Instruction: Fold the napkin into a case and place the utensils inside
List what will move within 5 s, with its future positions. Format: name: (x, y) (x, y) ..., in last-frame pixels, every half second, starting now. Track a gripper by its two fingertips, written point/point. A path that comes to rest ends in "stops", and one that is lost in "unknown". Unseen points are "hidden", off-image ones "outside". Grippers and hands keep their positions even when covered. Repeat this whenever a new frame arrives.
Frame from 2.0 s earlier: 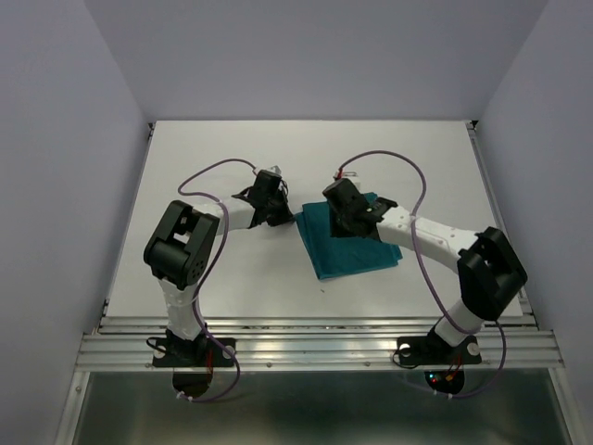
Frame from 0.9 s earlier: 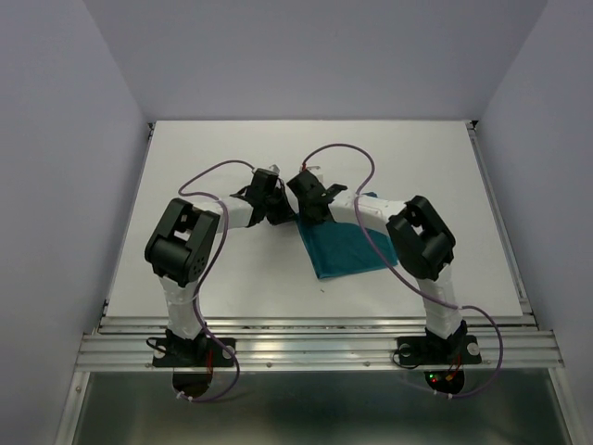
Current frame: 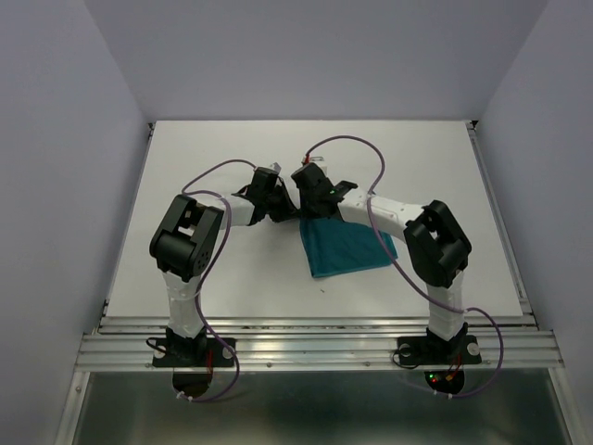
teal cloth napkin: (346, 235) (344, 234) (344, 234) (345, 234) (346, 232) (344, 237) (340, 246) stops
robot's left gripper: (298, 214)/(298, 214) (298, 214)/(298, 214) (290, 216)/(290, 216) (279, 216)/(294, 209) (298, 216)/(303, 214) (301, 214)/(301, 214) (291, 223)/(302, 220) (304, 199)/(304, 199) (305, 212)/(305, 212) (303, 210)/(303, 210) (301, 191)/(301, 191)
robot's right gripper: (307, 211)/(307, 211) (301, 216)/(301, 216) (298, 221)/(306, 219) (342, 196)/(354, 197) (382, 213)/(388, 215) (386, 226)/(386, 226) (389, 230)/(393, 231) (368, 209)/(368, 209) (369, 218)/(369, 218) (373, 213)/(373, 213) (388, 243)/(393, 245)

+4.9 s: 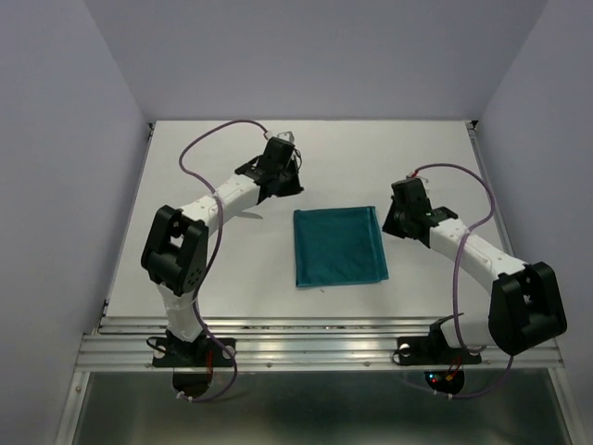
teal cloth napkin: (339, 247) (339, 247) (339, 247) (333, 248) (324, 251) (324, 251) (324, 251) (327, 249) (323, 249) (316, 249) (315, 248)
robot's left gripper: (300, 190)/(300, 190) (315, 208)/(316, 208) (310, 219)/(314, 218) (310, 215)/(315, 215) (323, 204)/(337, 203) (353, 219)/(375, 222) (353, 218)/(372, 222) (353, 220)/(369, 224) (360, 218)/(360, 218) (350, 217)/(350, 217) (353, 218)/(354, 218)
robot's right gripper: (385, 227)/(387, 227) (382, 246)/(399, 251) (364, 230)/(386, 234) (343, 243)/(364, 246) (379, 225)/(404, 235) (399, 235)/(423, 250) (401, 236)/(425, 252) (400, 235)/(423, 251) (398, 234)/(421, 249) (384, 236)/(407, 251) (345, 235)/(367, 244)

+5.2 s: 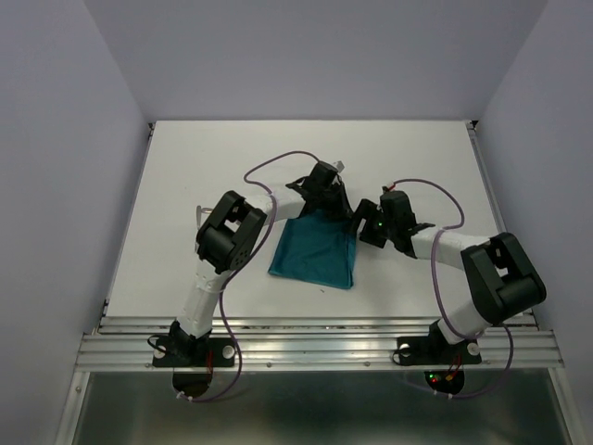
robot's left gripper: (354, 217)/(354, 217) (353, 217)/(353, 217) (353, 217)/(353, 217) (346, 208)/(358, 205) (330, 220)/(330, 220) (339, 234)/(339, 234) (342, 229)/(342, 229) (344, 230)/(344, 230) (333, 218)/(333, 218) (314, 231)/(314, 231) (316, 230)/(316, 230)
robot's right gripper: (340, 229)/(357, 237) (341, 226)/(350, 232) (345, 229)/(345, 229) (346, 227)/(346, 227) (351, 222)/(351, 222) (351, 224)/(351, 224) (351, 224)/(351, 224) (351, 224)/(351, 224) (354, 226)/(354, 226) (354, 218)/(354, 218) (349, 219)/(349, 219)

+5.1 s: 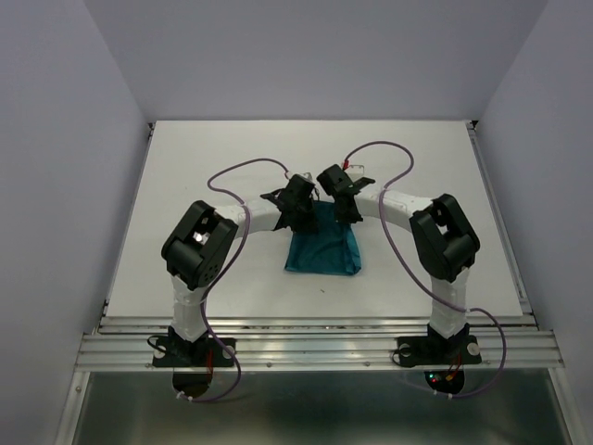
robot's right gripper: (349, 219)/(349, 219) (351, 219)/(351, 219) (345, 218)/(345, 218) (341, 218)/(341, 218) (331, 218)/(341, 219) (325, 214)/(345, 218) (331, 218)/(339, 220) (335, 218)/(335, 218) (333, 220)/(333, 220) (326, 212)/(341, 215) (336, 218)/(353, 222)

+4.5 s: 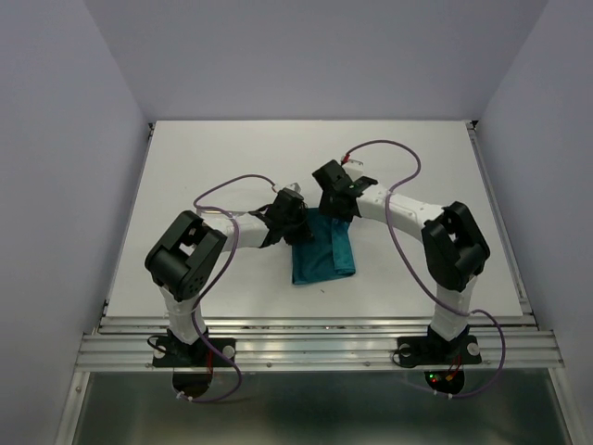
teal cloth napkin: (322, 246) (321, 245) (321, 245) (321, 245) (320, 246) (319, 248) (318, 248) (318, 248) (318, 250) (316, 253) (314, 257)
robot's left gripper: (312, 238)/(312, 238) (309, 240)/(309, 240) (308, 213)/(325, 210) (324, 197)/(350, 198) (332, 204)/(346, 206) (341, 205)/(341, 205) (336, 208)/(336, 208) (336, 206)/(336, 206) (330, 203)/(330, 203) (322, 211)/(322, 211) (319, 213)/(319, 213)
robot's right gripper: (326, 211)/(341, 214) (338, 217)/(355, 222) (358, 228)/(375, 234) (366, 233)/(390, 244) (367, 241)/(391, 251) (350, 246)/(372, 254) (342, 258)/(355, 263) (346, 263)/(346, 263) (353, 264)/(353, 264) (352, 261)/(358, 264) (342, 235)/(355, 241)

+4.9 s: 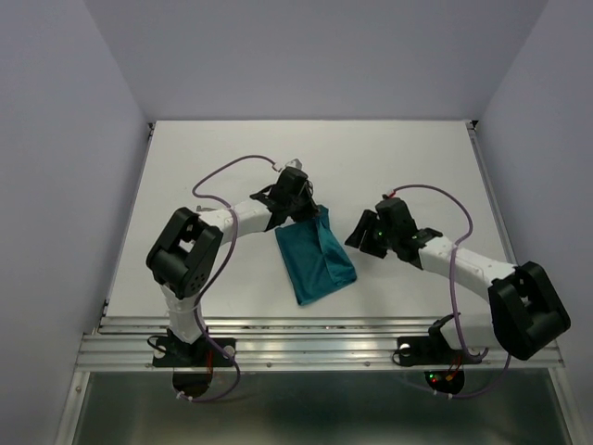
teal cloth napkin: (315, 256) (312, 264) (309, 272) (310, 272) (312, 273) (312, 273) (314, 270) stops
robot's left gripper: (320, 213)/(320, 213) (314, 219)/(314, 219) (299, 237)/(315, 226) (302, 220)/(302, 219) (317, 234)/(317, 234) (319, 239)/(319, 239) (322, 236)/(322, 236) (322, 235)/(322, 235) (321, 232)/(321, 232) stops
robot's right gripper: (346, 242)/(359, 247) (331, 228)/(349, 234) (335, 248)/(355, 253) (326, 227)/(348, 232) (330, 227)/(351, 231) (337, 230)/(357, 233) (346, 232)/(366, 234) (339, 226)/(359, 227) (340, 224)/(351, 225) (342, 223)/(343, 223) (337, 223)/(337, 223)

